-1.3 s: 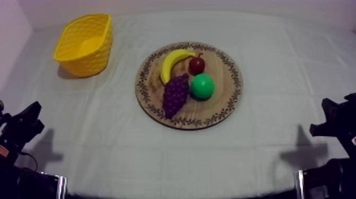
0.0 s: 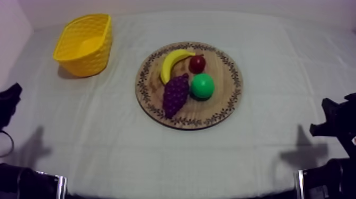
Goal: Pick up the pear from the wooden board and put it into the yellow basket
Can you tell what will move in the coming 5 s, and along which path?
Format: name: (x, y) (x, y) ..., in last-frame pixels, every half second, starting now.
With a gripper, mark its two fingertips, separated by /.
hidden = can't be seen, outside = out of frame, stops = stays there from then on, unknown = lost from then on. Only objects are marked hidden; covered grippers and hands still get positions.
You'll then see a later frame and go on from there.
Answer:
green round pear: (202, 86) (202, 86) (202, 86) (202, 86) (202, 86) (202, 86) (202, 86) (203, 86) (203, 87) (204, 87) (196, 82)
robot's left gripper: (20, 90)/(20, 90) (13, 33)/(13, 33) outside (172, 79)/(174, 79) (156, 87)/(190, 88) (154, 84)/(197, 81) (167, 84)/(207, 83) (181, 83)/(215, 84) (184, 87)/(215, 89) (186, 86)/(212, 89) (185, 77)/(211, 80)

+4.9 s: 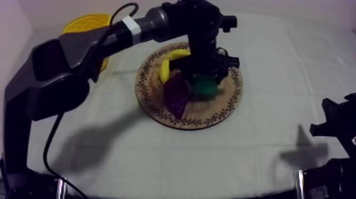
green round pear: (205, 86) (160, 64) (115, 42) (79, 25) (86, 38) (84, 46) (85, 48) stops
robot's left gripper: (189, 82)/(214, 85) (144, 52)/(172, 49) (81, 33)/(106, 24) (70, 37)/(91, 28) (79, 47)/(97, 39) (82, 50)/(104, 41) (88, 40)/(90, 39) (73, 49)/(74, 49) (45, 98)/(45, 98) (38, 107)/(38, 107) (38, 105)/(38, 105)

